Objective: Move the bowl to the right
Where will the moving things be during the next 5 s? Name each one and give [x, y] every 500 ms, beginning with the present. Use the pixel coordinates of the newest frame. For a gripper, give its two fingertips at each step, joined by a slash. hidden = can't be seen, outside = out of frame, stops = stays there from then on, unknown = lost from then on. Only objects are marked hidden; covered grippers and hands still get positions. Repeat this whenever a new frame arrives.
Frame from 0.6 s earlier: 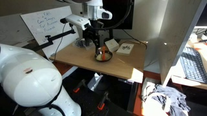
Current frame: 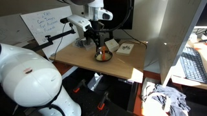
black bowl with cream inside: [103, 56] [103, 56] [103, 56] [103, 56] [103, 56] [103, 55] [103, 55] [109, 56] [115, 57] [119, 59] [121, 60]
orange block stack: [103, 53] [103, 53] [103, 53] [103, 53] [103, 53] [103, 52] [103, 52] [110, 53] [116, 55] hidden hidden
gripper: [98, 51]/[89, 45] [104, 52]/[97, 46] [111, 56]/[106, 50] [110, 60]/[106, 54] [109, 63]/[106, 58] [108, 60]/[107, 59] [108, 60]/[108, 59] [114, 60]/[114, 60] [118, 64]/[118, 63] [120, 65]/[120, 65] [121, 65]/[121, 64]

